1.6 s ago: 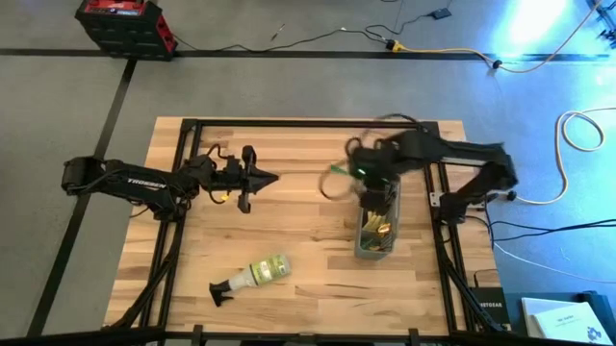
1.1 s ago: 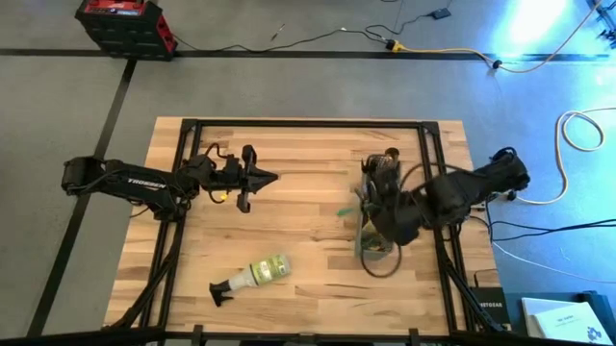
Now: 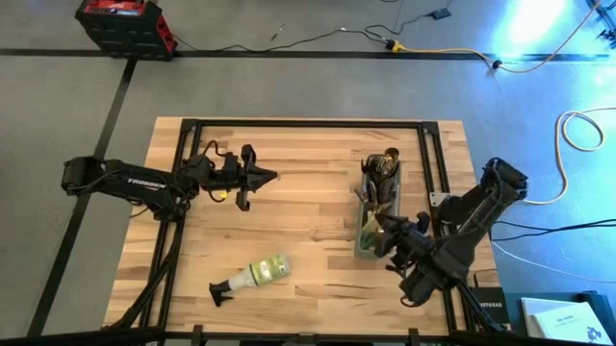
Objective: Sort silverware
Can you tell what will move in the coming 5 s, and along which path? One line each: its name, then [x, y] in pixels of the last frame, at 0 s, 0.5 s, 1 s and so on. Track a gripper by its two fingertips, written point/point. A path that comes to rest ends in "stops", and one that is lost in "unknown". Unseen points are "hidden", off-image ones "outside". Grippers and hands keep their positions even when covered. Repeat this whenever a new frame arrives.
robot's left gripper: [277, 175]/[277, 175] [278, 175]/[278, 175] [278, 177]/[278, 177] [278, 175]/[278, 175] [308, 188]/[308, 188] [316, 201]/[316, 201] [302, 207]/[302, 207] stops
robot's right gripper: [376, 215]/[376, 215] [379, 210]/[379, 210] [382, 206]/[379, 208] [382, 210]/[376, 212] [379, 208]/[383, 198] [352, 230]/[356, 223] [361, 219]/[369, 216] [365, 219]/[374, 218] [367, 216]/[376, 214] [369, 217]/[377, 215] [372, 217]/[372, 217]

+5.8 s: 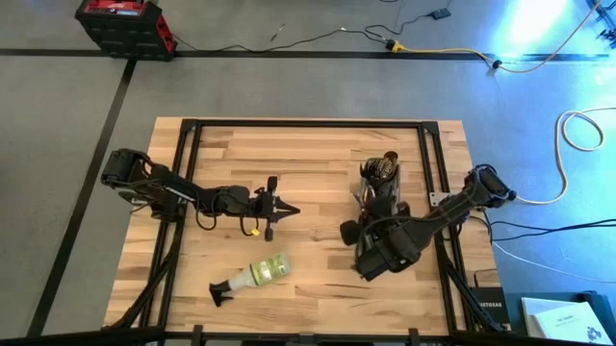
robot's left gripper: [300, 212]/[300, 212] [300, 214]/[300, 214] [300, 215]/[300, 215] [302, 212]/[302, 212] [302, 215]/[302, 215] [274, 250]/[274, 251] [264, 260]/[257, 275] [258, 257]/[251, 277] [251, 242]/[249, 262] [248, 231]/[249, 249] [248, 230]/[250, 247]
robot's right gripper: [363, 208]/[363, 208] [359, 213]/[359, 213] [367, 218]/[367, 218] [370, 232]/[371, 230] [366, 240]/[372, 230] [359, 241]/[365, 231] [310, 270]/[308, 257] [278, 260]/[272, 243] [270, 279]/[261, 252] stops

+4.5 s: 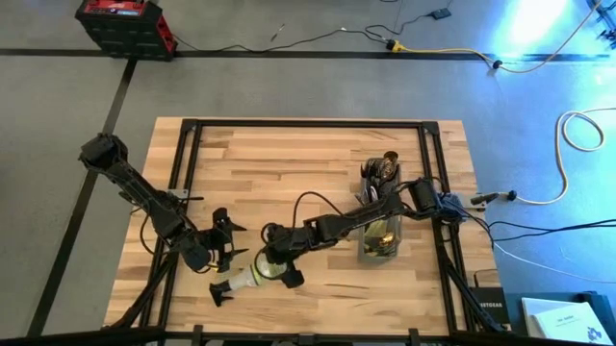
spray bottle with green label: [253, 276] [254, 276] [254, 276] [257, 275] [264, 241] [295, 198] [299, 193] [302, 188] stops
robot's left gripper: [248, 231]/[249, 249] [248, 230]/[250, 247] [248, 230]/[250, 247] [248, 219]/[250, 238] [238, 216]/[236, 237] [228, 229]/[224, 252] [253, 197]/[259, 217] [276, 175]/[282, 197] [288, 172]/[294, 194] [289, 173]/[294, 195] [290, 177]/[294, 199]
robot's right gripper: [271, 279]/[263, 254] [271, 278]/[264, 255] [272, 278]/[266, 260] [278, 271]/[273, 256] [287, 241]/[282, 225] [323, 208]/[323, 190] [317, 199]/[318, 183] [306, 205]/[306, 189] [305, 203]/[306, 187] [305, 203]/[306, 187] [297, 205]/[298, 188]

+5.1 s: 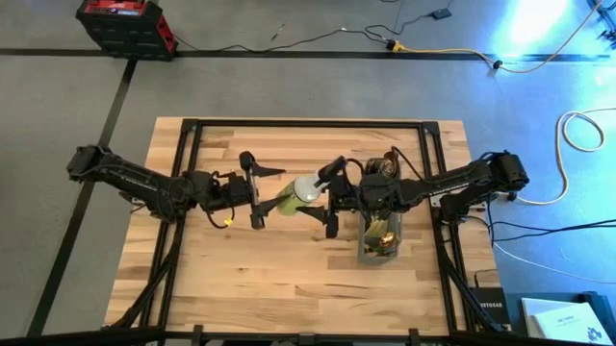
spray bottle with green label: [307, 188] [303, 182] [304, 184] [304, 185] [316, 180] [364, 149] [406, 116] [422, 113] [421, 121] [420, 130] [418, 129]
robot's left gripper: [290, 177]/[294, 199] [290, 178]/[294, 201] [293, 180]/[296, 203] [293, 182]/[296, 204] [257, 166]/[260, 191] [276, 192]/[275, 215] [283, 202]/[282, 223] [288, 208]/[287, 229] stops
robot's right gripper: [296, 204]/[298, 187] [295, 202]/[295, 185] [286, 206]/[286, 184] [285, 205]/[285, 186] [298, 199]/[299, 180] [344, 162]/[352, 145] [384, 122]/[398, 115] [407, 120]/[421, 122] [412, 133]/[426, 136] [408, 136]/[422, 139] [405, 136]/[419, 139]

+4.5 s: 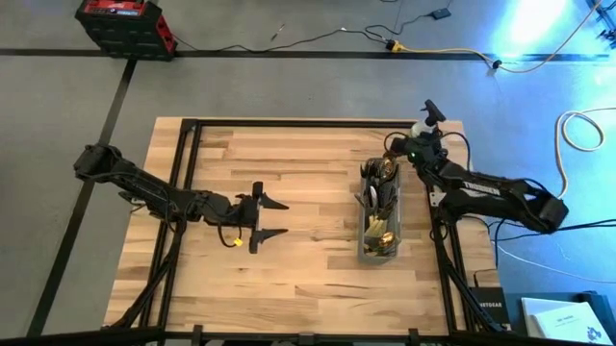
robot's right gripper: [408, 136]/[422, 139] [405, 136]/[419, 139] [404, 136]/[418, 139] [401, 135]/[418, 139] [398, 134]/[419, 138] [403, 139]/[425, 142] [401, 141]/[422, 143] [401, 135]/[422, 135] [397, 140]/[418, 137] [379, 158]/[387, 151] [368, 201]/[368, 201]

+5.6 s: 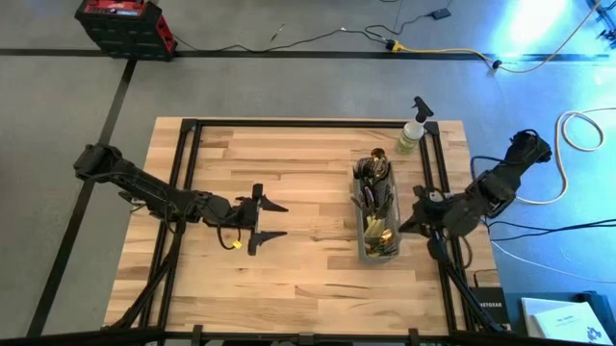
gray silverware caddy: [376, 212] [376, 212] [375, 212] [374, 212] [363, 212] [342, 212] [322, 206] [313, 201] [307, 199] stops
gold spoon with green handle: [381, 241] [381, 241] [380, 241] [379, 241] [364, 242] [338, 243] [317, 236] [308, 230] [302, 227] stops
robot's left gripper: [289, 211]/[288, 232] [289, 211]/[288, 232] [289, 211]/[288, 232] [289, 211]/[288, 232] [289, 211]/[288, 232] [289, 212]/[287, 233] [288, 214]/[287, 235] [288, 216]/[286, 237] [272, 214]/[270, 230] [252, 209]/[252, 209] [248, 204]/[248, 204]
robot's right gripper: [399, 232]/[399, 232] [414, 221]/[414, 221] [405, 208]/[405, 208] [401, 203]/[401, 203] [382, 210]/[382, 210] [355, 212]/[355, 212] [335, 205]/[335, 205] [323, 196]/[323, 196] [332, 197]/[332, 197] [352, 192]/[352, 192] [363, 192]/[363, 192]

